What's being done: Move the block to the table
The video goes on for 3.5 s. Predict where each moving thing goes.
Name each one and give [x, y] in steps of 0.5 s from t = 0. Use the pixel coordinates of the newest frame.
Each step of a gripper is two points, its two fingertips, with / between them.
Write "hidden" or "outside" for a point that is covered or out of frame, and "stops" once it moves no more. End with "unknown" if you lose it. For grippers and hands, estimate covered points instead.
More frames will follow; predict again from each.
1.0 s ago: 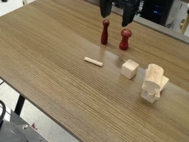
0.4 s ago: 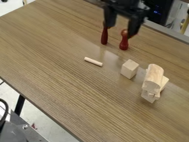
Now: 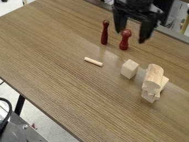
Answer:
wooden block with rounded top: [153, 78] [153, 78] [154, 79] [154, 77] [155, 66] [159, 50] [152, 50] [144, 54]
black robot gripper: [119, 33]/[141, 43] [132, 55]/[160, 62] [139, 68]/[165, 75] [144, 75]/[167, 83] [145, 65]/[166, 73] [150, 50]/[168, 57] [144, 50]/[160, 56] [136, 53]/[152, 59]

